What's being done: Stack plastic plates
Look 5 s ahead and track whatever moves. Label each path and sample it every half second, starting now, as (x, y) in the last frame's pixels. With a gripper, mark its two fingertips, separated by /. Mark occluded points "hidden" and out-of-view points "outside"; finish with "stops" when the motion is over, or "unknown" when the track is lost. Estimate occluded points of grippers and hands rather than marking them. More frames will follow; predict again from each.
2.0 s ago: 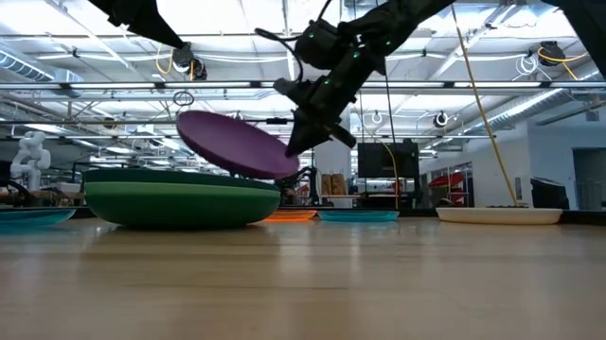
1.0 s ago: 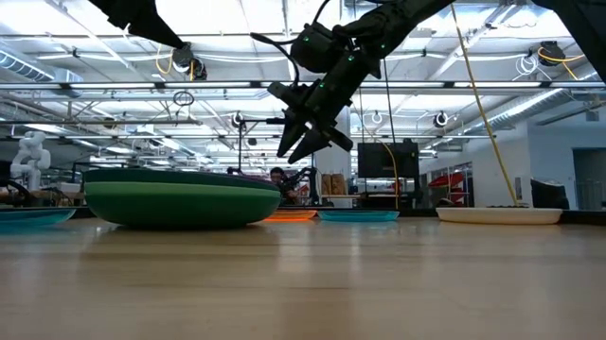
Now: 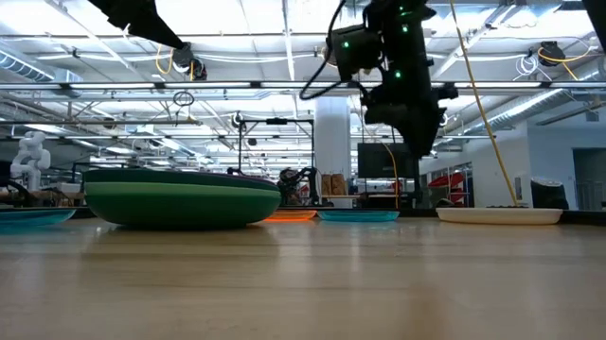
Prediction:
beige plate: (499, 215) (499, 215) (499, 215) (497, 213) (486, 193) (406, 168) (327, 148) (287, 138) (253, 133) (229, 143) (219, 155)
robot's right gripper: (422, 159)/(428, 155) (450, 192)/(456, 187) (453, 213)/(460, 208) (456, 219)/(459, 216) (463, 208)/(464, 207) (388, 171)/(388, 171) (299, 138)/(300, 138) (279, 123)/(280, 123) (243, 127)/(243, 127) (239, 144)/(239, 143) (236, 142)/(235, 142)

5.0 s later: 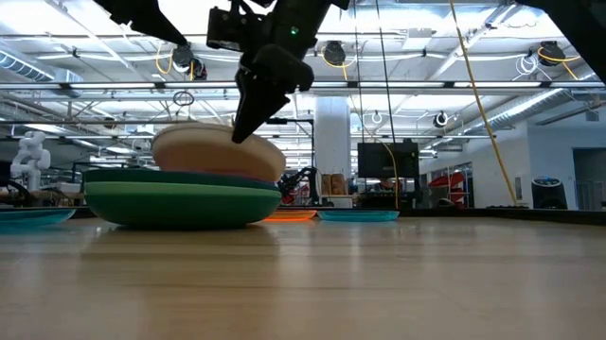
translucent teal plate: (358, 215) (358, 215) (358, 215) (358, 215) (358, 215) (358, 215) (358, 215) (360, 215) (356, 204) (319, 166) (241, 135)
robot's left gripper: (185, 42)/(186, 43) (184, 43)/(186, 44) (182, 48)/(183, 49) (173, 60)/(174, 60) (166, 60)/(167, 60) (165, 60)/(167, 59) (165, 60)/(167, 59) (165, 60)/(167, 59) (165, 60)/(167, 59) (166, 59)/(167, 59) (168, 55)/(170, 55)
robot's right gripper: (236, 142)/(235, 142) (230, 140)/(229, 138) (268, 136)/(267, 136) (300, 126)/(299, 126) (326, 173)/(326, 172) (340, 199)/(343, 196) (348, 219)/(351, 214) (350, 217)/(351, 216) (348, 206)/(348, 206) (310, 149)/(311, 149) (239, 116)/(239, 116)

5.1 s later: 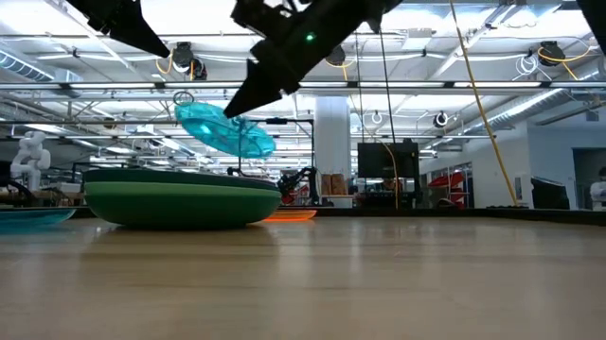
translucent teal plate: (225, 130) (216, 151) (211, 163) hidden hidden hidden hidden hidden hidden hidden hidden
robot's left gripper: (169, 55)/(170, 55) (168, 55)/(170, 55) (168, 55)/(170, 55) (168, 55)/(170, 55) (168, 56)/(170, 56) (168, 56)/(170, 56) (164, 58)/(166, 58) (157, 61)/(160, 62) (156, 61)/(160, 63) (152, 65)/(156, 66) (150, 67)/(153, 69)
robot's right gripper: (225, 116)/(225, 116) (212, 147)/(212, 147) (211, 146)/(212, 145) (216, 120)/(220, 121) (241, 113)/(246, 114) (280, 141)/(285, 142) (296, 171)/(301, 171) (302, 185)/(307, 185) (301, 185)/(306, 185) (308, 194)/(320, 195) (304, 217)/(318, 218)

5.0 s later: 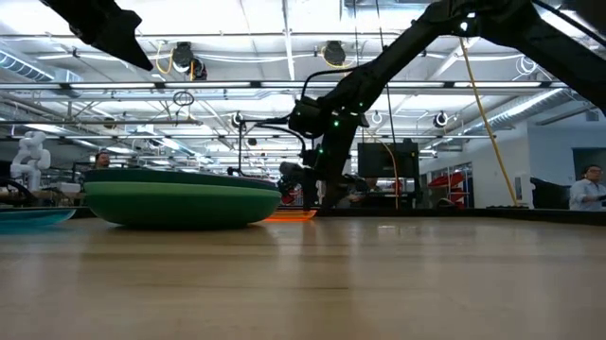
translucent orange plate: (283, 215) (280, 215) (279, 215) (280, 211) (275, 188) (267, 163) (265, 141) (245, 164) (230, 177) (227, 178) hidden
robot's left gripper: (150, 67)/(153, 69) (150, 67)/(153, 69) (149, 67)/(153, 69) (149, 67)/(153, 69) (149, 67)/(153, 68) (150, 63)/(153, 64) (150, 61)/(153, 61) (150, 61)/(153, 61) (149, 69)/(152, 67) (117, 122)/(120, 119) (36, 166)/(40, 164)
robot's right gripper: (304, 217)/(318, 218) (303, 216)/(313, 217) (305, 215)/(308, 215) (306, 208)/(306, 208) (301, 173)/(301, 173) (291, 132)/(291, 132) (299, 120)/(299, 120) (272, 143)/(273, 143) (268, 139)/(280, 144) (240, 145)/(247, 146) (226, 182)/(229, 181)

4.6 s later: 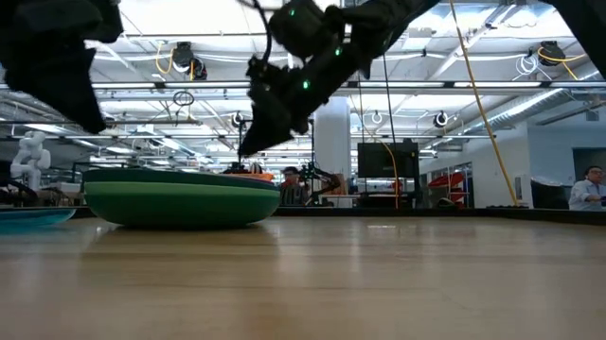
translucent teal plate with tape strip: (9, 218) (9, 218) (9, 218) (9, 218) (10, 221) (6, 221) (12, 185) (53, 110) (139, 60) (189, 89) (207, 127)
robot's left gripper: (102, 131)/(105, 129) (17, 173)/(21, 173) outside outside outside outside outside outside (116, 25)/(116, 25) (184, 76)/(184, 76) (190, 117)/(190, 117)
robot's right gripper: (236, 153)/(243, 154) (223, 178)/(226, 178) (235, 140)/(237, 140) (238, 130)/(240, 130) (252, 125)/(253, 125) (261, 127)/(262, 128) (282, 106)/(282, 107) (323, 87)/(321, 88) (352, 101)/(349, 103) (373, 108)/(370, 109) (365, 87)/(362, 89)

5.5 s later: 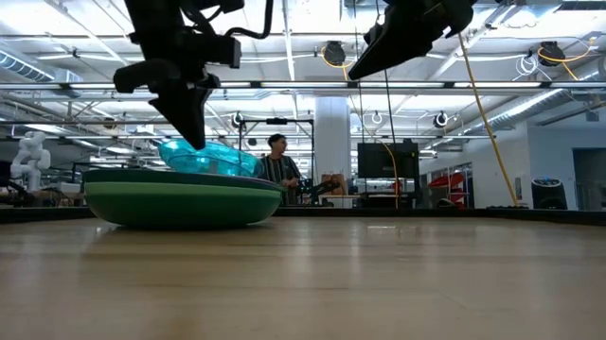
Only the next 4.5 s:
robot's left gripper: (200, 147)/(200, 147) (206, 146)/(203, 147) (195, 149)/(188, 151) (192, 132)/(186, 134) (186, 143)/(187, 144) (160, 187)/(164, 188) (165, 199)/(169, 200) (168, 197)/(176, 198) (162, 209)/(170, 210) (161, 214)/(168, 215)

